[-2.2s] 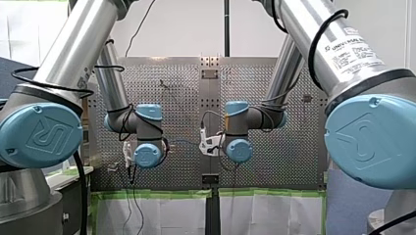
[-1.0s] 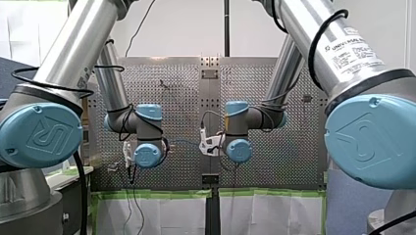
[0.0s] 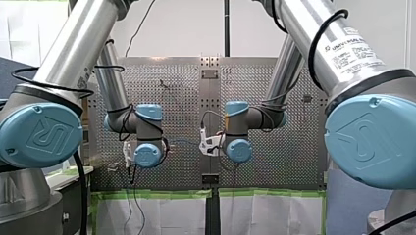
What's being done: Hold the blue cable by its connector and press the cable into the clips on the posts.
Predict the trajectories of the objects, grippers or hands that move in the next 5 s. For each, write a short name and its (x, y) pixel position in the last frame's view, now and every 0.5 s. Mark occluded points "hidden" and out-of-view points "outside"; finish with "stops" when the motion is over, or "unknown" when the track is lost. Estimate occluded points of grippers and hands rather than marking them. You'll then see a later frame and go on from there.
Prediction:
blue cable: (151, 179) (150, 181) (150, 185) (150, 188) (150, 184) (151, 179) (150, 173) (149, 166) (146, 162) (143, 160) (141, 158)
robot's left gripper: (164, 143) (160, 149) (158, 162) (158, 163) (158, 163) (159, 154) (162, 134) (161, 114) (159, 102) (155, 96) (152, 92)
robot's right gripper: (222, 139) (222, 139) (221, 139) (224, 153) (225, 157) (220, 140) (215, 111) (212, 111) (207, 104) (202, 95) (200, 94)

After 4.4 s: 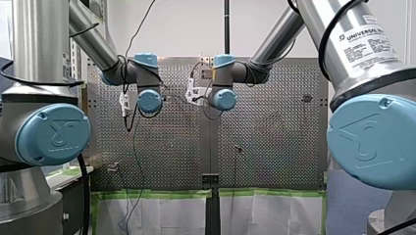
robot's left gripper: (156, 98) (153, 90) (149, 96) (146, 87) (145, 83) (148, 80) (149, 82) (150, 85) (151, 81) (151, 85) (150, 85)
robot's right gripper: (203, 96) (201, 95) (199, 87) (198, 87) (200, 86) (198, 83) (197, 86) (199, 86) (199, 89) (200, 85) (204, 89)

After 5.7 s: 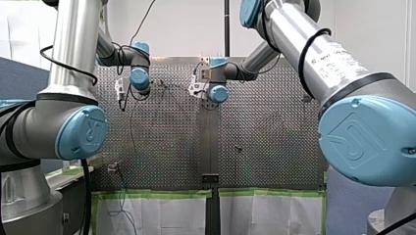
blue cable: (141, 156) (142, 156) (143, 157) (145, 157) (149, 157) (148, 157) (147, 156) (148, 156) stops
robot's left gripper: (146, 89) (147, 94) (147, 89) (154, 87) (155, 81) (159, 80) (160, 79) (160, 79) (166, 78) (179, 75) (176, 78)

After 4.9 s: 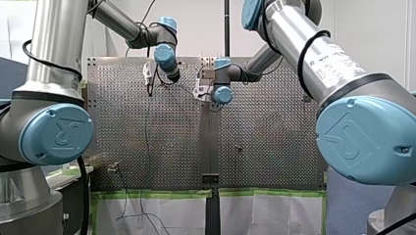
blue cable: (151, 156) (150, 156) (150, 156) (151, 156) (152, 156) (153, 156) (152, 154) (150, 151) (151, 149) (154, 147) (155, 144)
robot's left gripper: (177, 75) (176, 82) (175, 84) (177, 83) (178, 80) (177, 78) (181, 80) (188, 95) (195, 103) (200, 110) (205, 120)
robot's right gripper: (209, 94) (209, 94) (209, 94) (209, 94) (209, 97) (208, 100) (213, 97) (223, 90) (229, 95) (234, 107) (241, 116)

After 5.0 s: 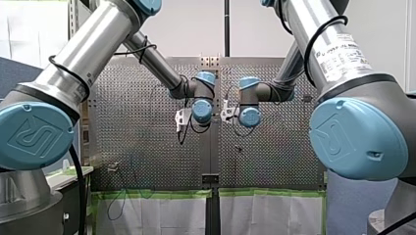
blue cable: (155, 144) (157, 144) (159, 144) (161, 144) (162, 145) (163, 145) (164, 145) stops
robot's left gripper: (205, 120) (211, 131) (215, 135) (218, 138) (221, 145) (222, 148) (225, 153) (228, 143) (228, 145) (229, 147) (232, 152)
robot's right gripper: (241, 116) (250, 128) (257, 136) (262, 152) (263, 156) (267, 153) (268, 152) (267, 149) (268, 147) (272, 152) (271, 149)

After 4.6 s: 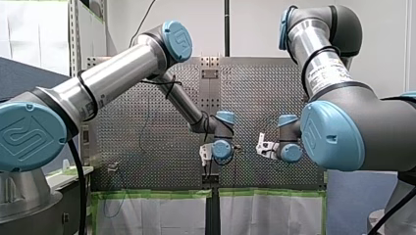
robot's left gripper: (230, 148) (232, 151) (234, 151) (232, 151) (231, 150) (233, 148) (229, 145) (226, 145) (224, 150) (231, 147) (238, 150)

